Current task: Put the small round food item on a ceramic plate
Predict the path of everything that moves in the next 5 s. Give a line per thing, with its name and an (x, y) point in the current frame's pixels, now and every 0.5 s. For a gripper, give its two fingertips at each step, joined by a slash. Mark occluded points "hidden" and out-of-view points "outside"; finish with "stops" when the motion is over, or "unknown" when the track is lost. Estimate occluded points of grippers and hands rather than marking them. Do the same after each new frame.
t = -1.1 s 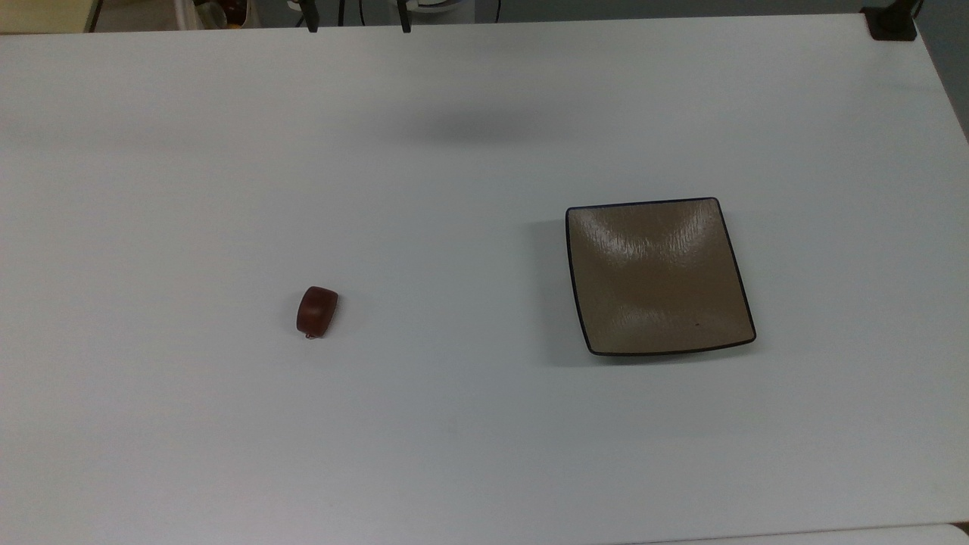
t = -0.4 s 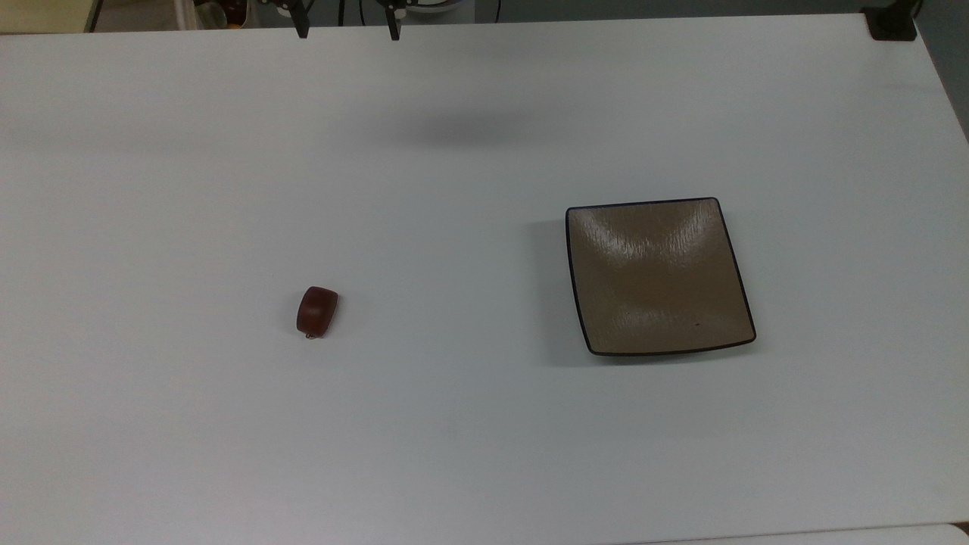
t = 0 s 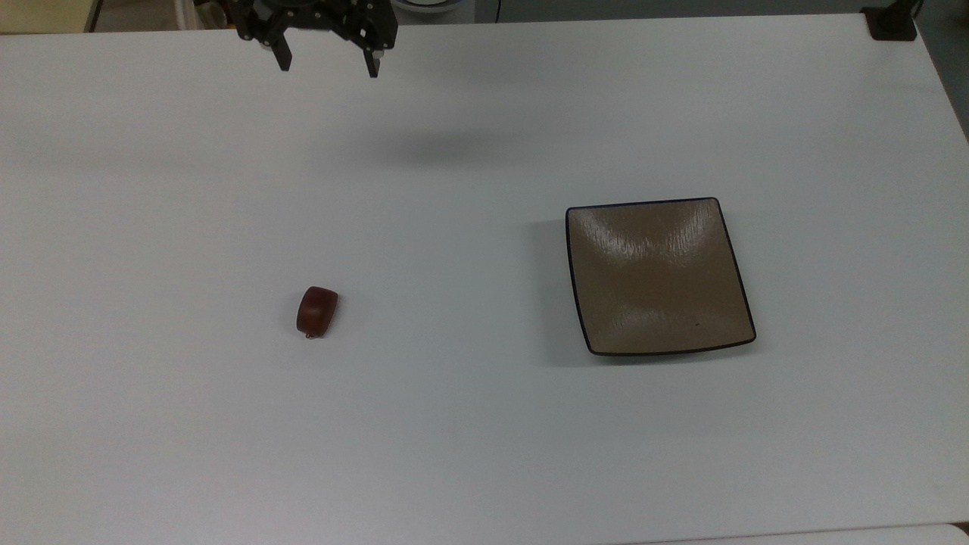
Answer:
small reddish-brown food item: (316, 312) (316, 312) (316, 312) (316, 312) (316, 312) (313, 313) (328, 278) (358, 216) (478, 160) (587, 164) (660, 223)
black two-finger gripper: (285, 70)/(374, 76) (229, 154)/(318, 168) (232, 246)/(315, 264) (253, 289)/(331, 305) (272, 311)/(343, 323) (289, 315)/(333, 322) (314, 279)/(342, 283) (345, 213)/(372, 217) (464, 157)/(493, 157) (572, 164)/(603, 159) (645, 226)/(675, 219)

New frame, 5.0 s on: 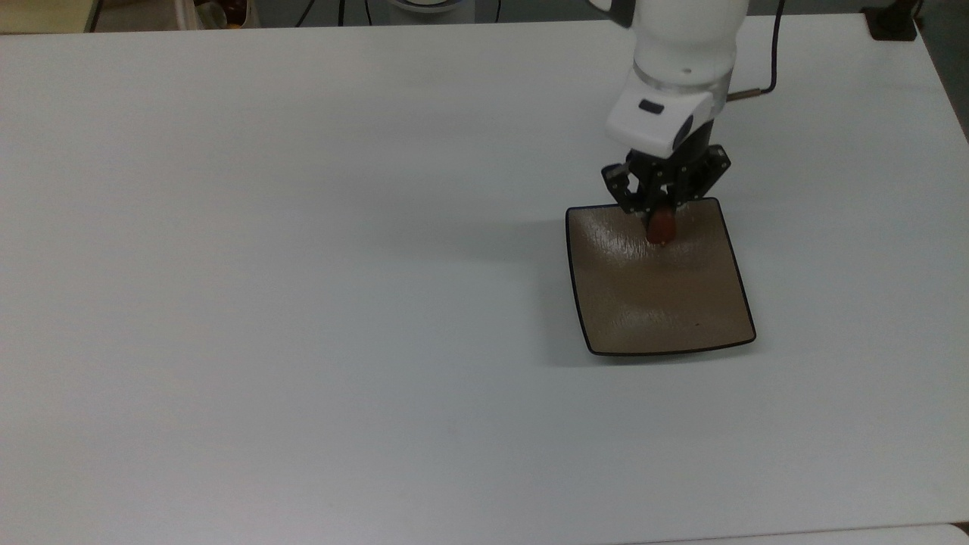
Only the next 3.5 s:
small reddish-brown food item: (660, 220) (655, 263) (653, 279) stops
black two-finger gripper: (645, 223)/(675, 215) (641, 268)/(670, 261) (634, 285)/(673, 276) (619, 288)/(688, 272) (557, 207)/(638, 200) (467, 91)/(564, 95) (354, 5)/(450, 11) (351, 24)/(445, 23)

